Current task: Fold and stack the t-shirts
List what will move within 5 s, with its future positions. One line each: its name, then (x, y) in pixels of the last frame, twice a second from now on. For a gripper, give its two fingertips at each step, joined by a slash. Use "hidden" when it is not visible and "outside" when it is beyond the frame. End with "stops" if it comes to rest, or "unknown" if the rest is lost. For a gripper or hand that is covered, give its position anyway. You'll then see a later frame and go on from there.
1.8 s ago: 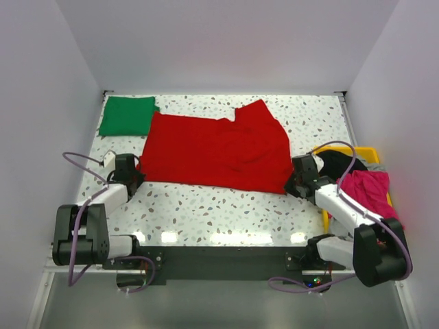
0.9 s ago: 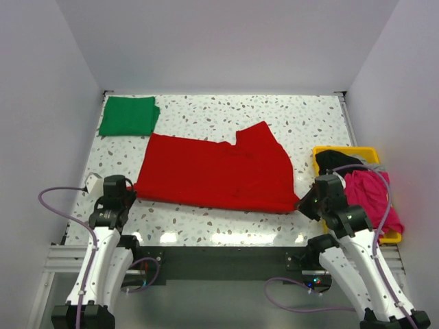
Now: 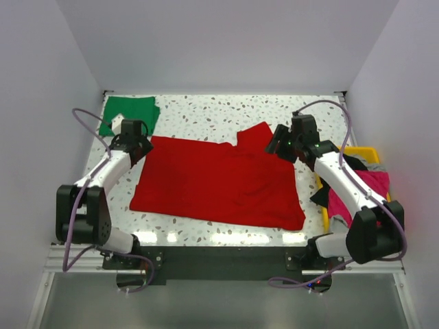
robot's left gripper: (140, 153)/(148, 147) (150, 135)/(155, 132) (153, 135)/(157, 133) (153, 137)/(155, 136) (154, 136)/(154, 136) (156, 136)/(156, 136) (156, 135)/(156, 135) (156, 133)/(156, 133) (155, 132)/(155, 132) (154, 127)/(154, 127) (149, 135)/(149, 135)
robot's right gripper: (266, 150)/(277, 155) (261, 138)/(273, 140) (260, 135)/(272, 138) (260, 134)/(271, 137) (261, 132)/(272, 135) (262, 125)/(271, 128) (264, 125)/(266, 126) (267, 126)/(267, 126) (278, 111)/(278, 111) (284, 114)/(284, 114) (291, 132)/(291, 132)

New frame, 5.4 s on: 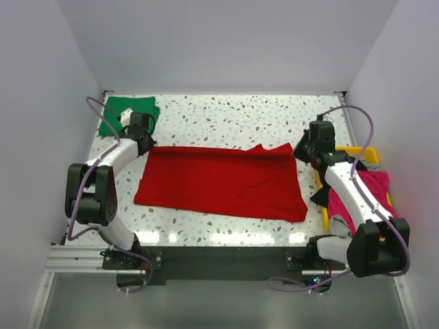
robot's left gripper: (147, 146)/(147, 146) (145, 153)/(145, 153) (144, 162)/(144, 162) (143, 170)/(144, 170) (140, 167)/(146, 162) (149, 166)/(154, 162) (153, 165)/(158, 161) (154, 167)/(159, 164) stops
robot's right gripper: (295, 151)/(295, 151) (293, 172)/(293, 172) (292, 182)/(292, 182) (288, 191)/(289, 192) (281, 181)/(289, 185) (259, 172)/(269, 173) (255, 171)/(260, 171) (252, 177)/(252, 177) (249, 190)/(249, 190) (242, 192)/(244, 192) (247, 176)/(252, 176)

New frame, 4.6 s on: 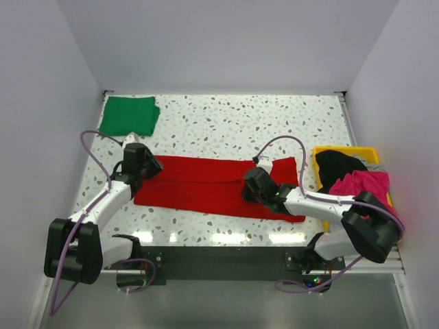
red t-shirt: (222, 187) (222, 187) (222, 187) (222, 187) (222, 187) (222, 188) (222, 188) (222, 185) (227, 180) (230, 176) (230, 175)
robot's left gripper: (156, 168)/(161, 164) (156, 168)/(161, 164) (157, 167)/(162, 164) (157, 167)/(162, 163) (157, 167)/(163, 164) (158, 167)/(163, 164) (164, 169)/(169, 166) (185, 189)/(188, 188) (206, 196)/(207, 196) (235, 199)/(239, 199) (230, 188)/(237, 186)
robot's right gripper: (242, 192)/(244, 192) (252, 170)/(257, 171) (263, 176)/(268, 176) (262, 187)/(267, 187) (255, 196)/(260, 196) (256, 198)/(260, 198) (270, 203)/(273, 204) (269, 199)/(273, 200) (267, 169)/(270, 169) (246, 134)/(249, 135) (236, 125)/(241, 126)

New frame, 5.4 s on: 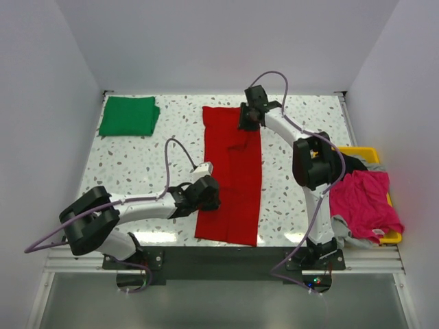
red t-shirt: (230, 175) (229, 178) (226, 177) (222, 171) (219, 165) stops
robot's left gripper: (216, 202)/(220, 202) (213, 217)/(215, 217) (206, 213)/(210, 212) (204, 199)/(211, 198) (201, 195)/(207, 195) (199, 216)/(200, 216) (196, 222)/(198, 222) (197, 222)/(198, 222) (195, 223)/(197, 223) (190, 221)/(194, 221) (185, 225)/(191, 224)
robot's right gripper: (238, 129)/(244, 130) (231, 145)/(236, 145) (221, 138)/(225, 138) (216, 129)/(223, 129) (235, 142)/(241, 142) (247, 209)/(251, 209) (244, 213)/(247, 213) (245, 226)/(248, 226) (247, 228)/(251, 227) (249, 225)/(255, 225) (249, 227)/(254, 227)

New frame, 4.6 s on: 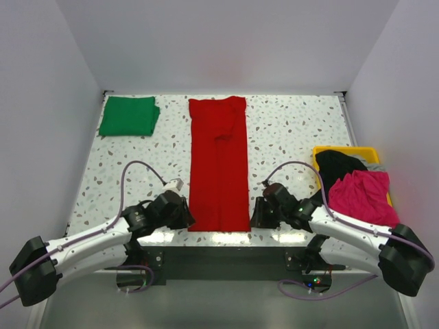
red t-shirt: (218, 164) (218, 164) (218, 164) (219, 164) (221, 170) (220, 172) (219, 160) (218, 154) (218, 148) (218, 146) (219, 143)
robot's left gripper: (189, 221)/(194, 221) (185, 225)/(190, 224) (185, 225)/(191, 225) (190, 226)/(192, 226) (195, 232)/(195, 232) (196, 235)/(196, 235) (198, 197)/(198, 197) (195, 167)/(195, 167) (193, 155)/(193, 155) (195, 149)/(195, 149) (194, 145)/(194, 145)
robot's right gripper: (249, 225)/(255, 226) (248, 226)/(254, 227) (246, 226)/(251, 227) (244, 226)/(248, 227) (252, 230)/(252, 230) (257, 230)/(257, 230) (244, 191)/(244, 191) (242, 156)/(242, 156) (245, 152)/(245, 152) (243, 143)/(243, 143) (243, 139)/(243, 139)

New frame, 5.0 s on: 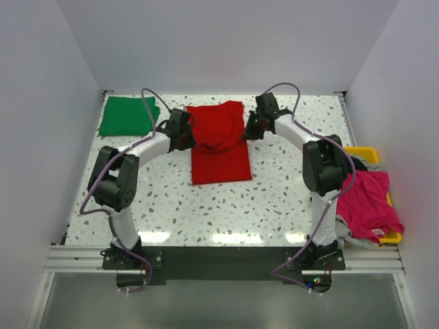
red t-shirt: (219, 143) (219, 143) (219, 143) (219, 143) (219, 143) (219, 142) (218, 143) (217, 156) (220, 183) (223, 185) (224, 186)
robot's left gripper: (194, 145)/(194, 145) (187, 141)/(197, 138) (205, 153)/(206, 153) (214, 147)/(216, 147) (207, 143)/(209, 142) (201, 142)/(203, 141) (198, 141)/(200, 141) (196, 155)/(198, 154) (193, 185)/(195, 184) (190, 170)/(193, 169) (196, 168)/(199, 167)
robot's right gripper: (243, 138)/(243, 138) (242, 136)/(249, 138) (228, 150)/(235, 150) (224, 153)/(229, 153) (221, 140)/(227, 140) (223, 139)/(229, 139) (234, 138)/(241, 138) (235, 150)/(242, 150) (242, 182)/(249, 182) (231, 153)/(240, 153) (205, 138)/(214, 136)

